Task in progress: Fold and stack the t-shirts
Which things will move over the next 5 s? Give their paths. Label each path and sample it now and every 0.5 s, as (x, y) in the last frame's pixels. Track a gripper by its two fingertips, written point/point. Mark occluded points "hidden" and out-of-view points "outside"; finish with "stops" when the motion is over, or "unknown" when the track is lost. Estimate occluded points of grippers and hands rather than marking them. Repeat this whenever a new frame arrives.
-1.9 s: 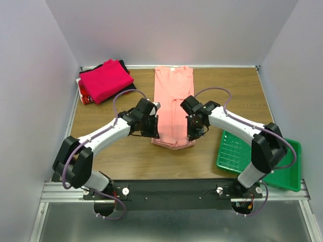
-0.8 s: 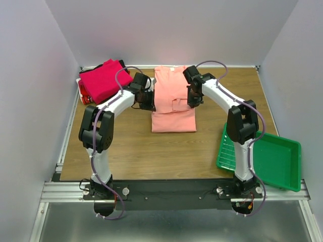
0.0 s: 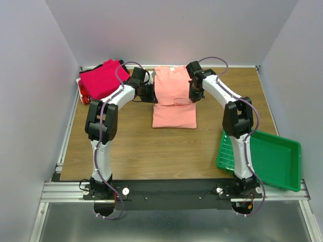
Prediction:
robot's left gripper: (157, 102)/(157, 102) (147, 98)/(157, 96) (149, 108)/(158, 107) (152, 116)/(161, 115) (153, 116)/(162, 116) (153, 117)/(162, 118) (151, 120)/(160, 120) (150, 124)/(158, 124) (151, 124)/(158, 124) (152, 125)/(157, 125) (156, 126)/(156, 126)
robot's right gripper: (194, 102)/(194, 102) (189, 95)/(200, 96) (181, 102)/(191, 103) (175, 106)/(185, 106) (174, 100)/(183, 101) (174, 87)/(185, 88) (187, 106)/(199, 108) (192, 126)/(201, 127) (193, 125)/(197, 126) stops

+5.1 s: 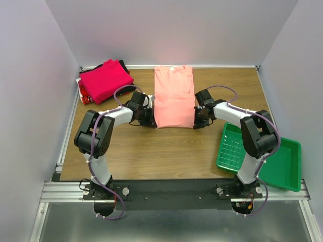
salmon pink t-shirt: (175, 97) (175, 98) (174, 101) (175, 106) (175, 118) (175, 121) (175, 117) (173, 112) (169, 109) (167, 107) (167, 107)
robot's left gripper: (157, 127)/(157, 127) (155, 127)/(155, 127) (152, 129)/(152, 129) (150, 125)/(150, 125) (150, 127)/(150, 127) (149, 120)/(149, 120) (149, 106)/(149, 106) (149, 102)/(149, 102) (148, 101)/(148, 101) (130, 106)/(142, 102) (136, 111)/(147, 108)
robot's right gripper: (194, 128)/(195, 128) (196, 129)/(196, 129) (197, 128)/(197, 128) (203, 127)/(203, 127) (208, 122)/(208, 122) (203, 112)/(203, 112) (198, 98)/(198, 98) (194, 90)/(194, 90) (190, 86)/(190, 86) (180, 84)/(191, 83) (172, 95)/(181, 94)

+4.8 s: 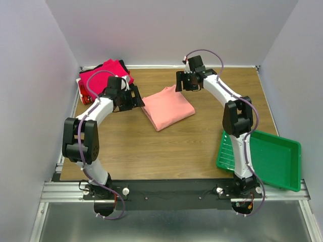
salmon pink t-shirt: (167, 107) (167, 107) (168, 109) (168, 110) (169, 110) (170, 110) (170, 109) (159, 101) (144, 88) (131, 75) (118, 62)
robot's left gripper: (132, 108)/(144, 105) (140, 112)/(150, 109) (142, 119)/(151, 116) (145, 115)/(153, 112) (147, 113)/(154, 109) (154, 111)/(161, 108) (161, 111)/(163, 110) (152, 98)/(152, 98) (134, 81)/(134, 81) (132, 66)/(132, 66) (113, 53)/(113, 53)
robot's right gripper: (176, 91)/(186, 90) (170, 103)/(179, 102) (172, 108)/(180, 107) (172, 110)/(181, 109) (172, 110)/(181, 110) (172, 110)/(181, 110) (172, 110)/(180, 110) (174, 114)/(183, 113) (177, 117)/(186, 116) stops

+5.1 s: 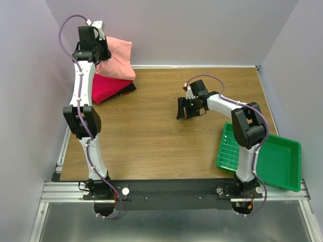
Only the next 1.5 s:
salmon pink t-shirt: (115, 59) (110, 74) (107, 76) (105, 77)
robot's left gripper: (109, 54)/(109, 54) (95, 72)/(99, 70) (76, 85)/(91, 79) (109, 88)/(124, 83)
robot's right gripper: (177, 118)/(186, 117) (178, 118)/(187, 117) (179, 110)/(189, 109) (185, 103)/(196, 102)

